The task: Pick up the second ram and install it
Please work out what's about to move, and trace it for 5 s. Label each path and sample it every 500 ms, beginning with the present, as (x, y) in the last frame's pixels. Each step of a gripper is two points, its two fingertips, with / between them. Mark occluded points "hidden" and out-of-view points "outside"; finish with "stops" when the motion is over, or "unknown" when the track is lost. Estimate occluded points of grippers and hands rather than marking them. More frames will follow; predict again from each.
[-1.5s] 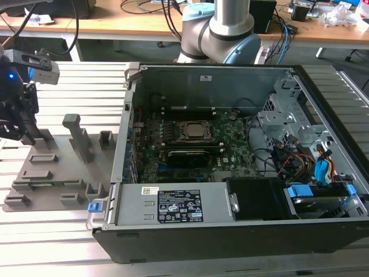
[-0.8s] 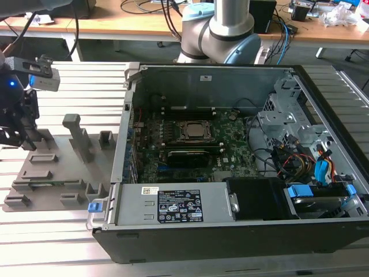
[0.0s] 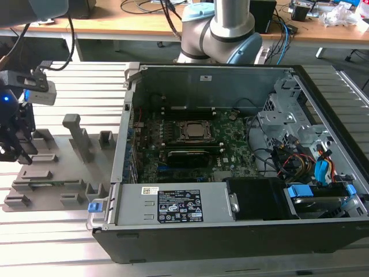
gripper: (37, 162)/(33, 170) (44, 165)/(41, 173) (44, 168)/(41, 176) (44, 168)/(41, 177) (44, 169)/(41, 178) (45, 171)/(42, 179) (46, 174)/(43, 183) (48, 178)/(45, 186) (51, 181)/(49, 190) (53, 184)/(51, 192) (54, 185)/(51, 193)

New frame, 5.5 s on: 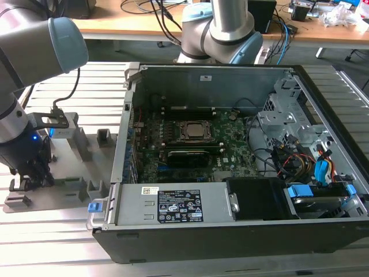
green RAM stick: (47, 182) (47, 182) (47, 182) (46, 181) (44, 179) (44, 178) (43, 177) (43, 176) (42, 175) (42, 174) (41, 172)
gripper: (53, 188)/(52, 190) (53, 188)/(52, 190) (53, 188)/(52, 190) (52, 187)/(52, 189) (50, 184)/(49, 186) (49, 183)/(48, 185) (48, 183)/(48, 184) (48, 182)/(47, 183) (47, 181)/(47, 183) stops

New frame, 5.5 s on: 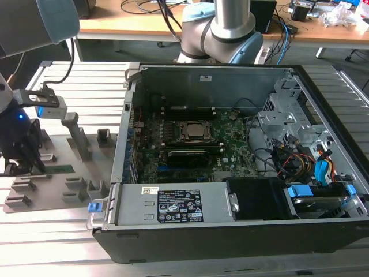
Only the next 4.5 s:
green RAM stick: (40, 171) (39, 169) (37, 166) (37, 165) (36, 164) (35, 162) (34, 160) (33, 158) (31, 156) (30, 154)
gripper: (44, 177)/(44, 179) (42, 174)/(41, 176) (41, 173)/(40, 175) (40, 172)/(39, 174) (39, 171)/(38, 172) (37, 169)/(37, 171) (37, 168)/(36, 170) (36, 168)/(36, 169) (33, 164)/(32, 165) (31, 161)/(31, 163)

